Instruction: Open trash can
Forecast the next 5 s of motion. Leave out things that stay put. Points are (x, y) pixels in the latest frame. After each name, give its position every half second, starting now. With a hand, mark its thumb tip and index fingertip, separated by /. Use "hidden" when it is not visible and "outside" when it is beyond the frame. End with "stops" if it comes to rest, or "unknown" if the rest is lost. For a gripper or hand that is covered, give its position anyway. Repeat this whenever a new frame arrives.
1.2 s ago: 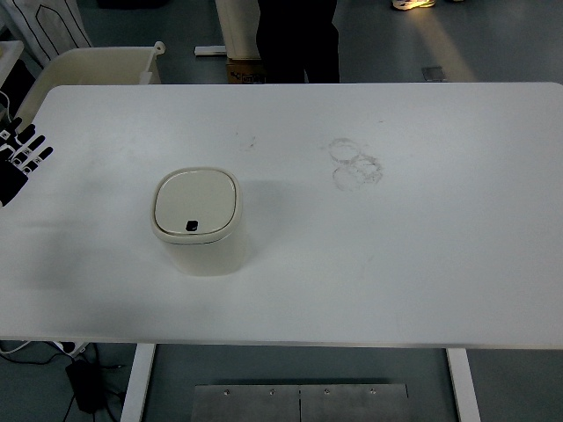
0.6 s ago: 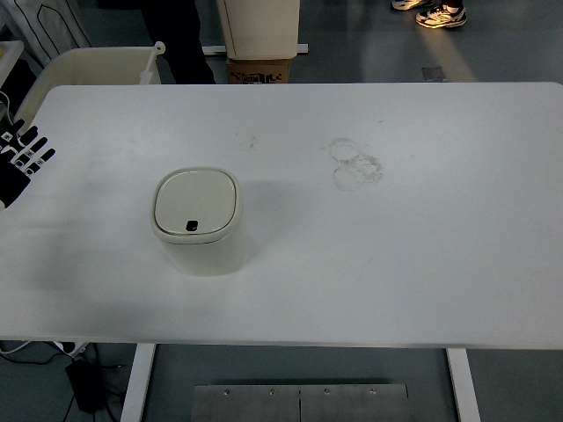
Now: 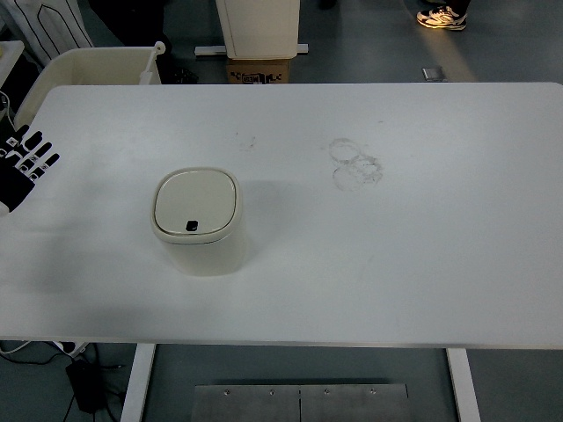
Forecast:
left black and white robot hand: (40, 135)/(27, 126) (36, 132)/(23, 122) (31, 128)/(18, 118) (38, 120)/(25, 111) (44, 113)/(32, 103) (53, 90)/(66, 68) (111, 64)/(122, 29) (175, 56)/(184, 7) (205, 120)/(238, 51) (187, 192)/(238, 125) (162, 203)/(212, 139)

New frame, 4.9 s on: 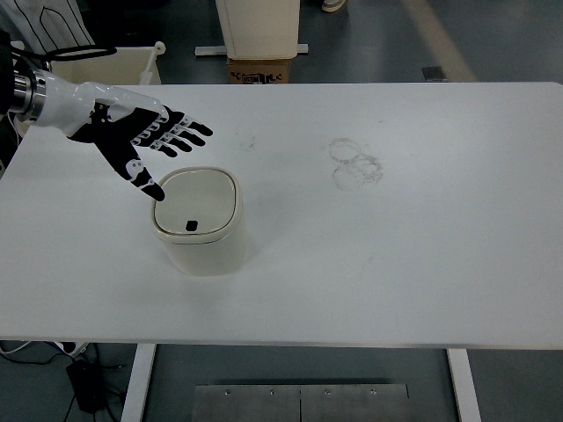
cream trash can lid: (195, 202) (195, 202) (195, 202) (195, 202) (195, 203) (193, 191) (189, 164) (189, 154) stops
left black and white robot hand: (162, 198)/(211, 134) (164, 223)/(216, 159) (165, 248)/(221, 184) (168, 265)/(227, 202) (171, 267)/(231, 205) (173, 246)/(229, 183) (177, 188)/(227, 122) (190, 94)/(224, 51) (163, 6)/(177, 0) (88, 20)/(90, 15) (60, 62)/(53, 53)

